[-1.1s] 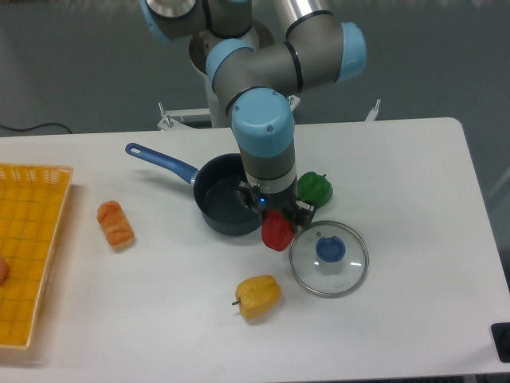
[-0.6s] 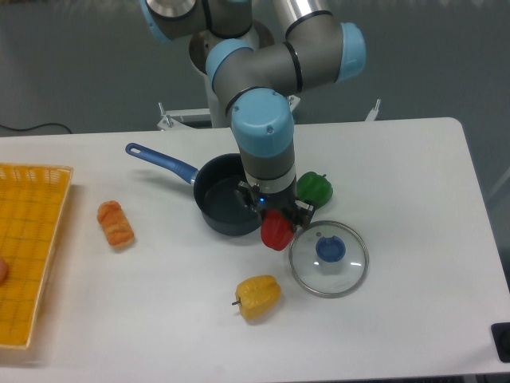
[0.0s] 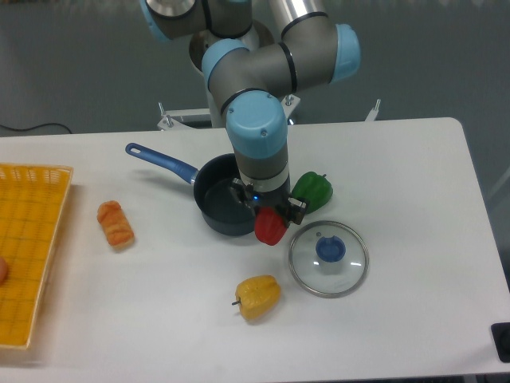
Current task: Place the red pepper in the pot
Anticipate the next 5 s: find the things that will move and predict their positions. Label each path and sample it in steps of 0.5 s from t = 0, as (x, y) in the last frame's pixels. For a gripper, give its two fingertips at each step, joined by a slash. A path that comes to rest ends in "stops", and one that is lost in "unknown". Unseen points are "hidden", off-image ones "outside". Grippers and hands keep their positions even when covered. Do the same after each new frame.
red bell pepper: (271, 224) (254, 215) (235, 204) (227, 196) (223, 191) (224, 189) (224, 189) (224, 190) (224, 191) (224, 189) (225, 187)
gripper: (286, 224)/(259, 214) (269, 214)/(244, 203) (247, 203)/(223, 190) (241, 194)/(218, 181) (236, 191)/(215, 178) (235, 191)/(215, 177) (234, 192)/(214, 178) stops

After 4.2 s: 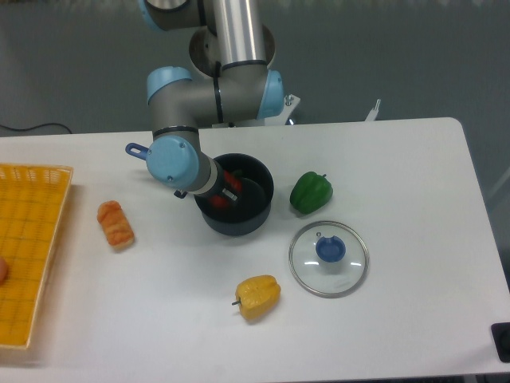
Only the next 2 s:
gripper: (234, 195)/(214, 180) (235, 195)/(214, 179) (235, 195)/(213, 179) (237, 197)/(214, 180) (242, 204)/(210, 183)

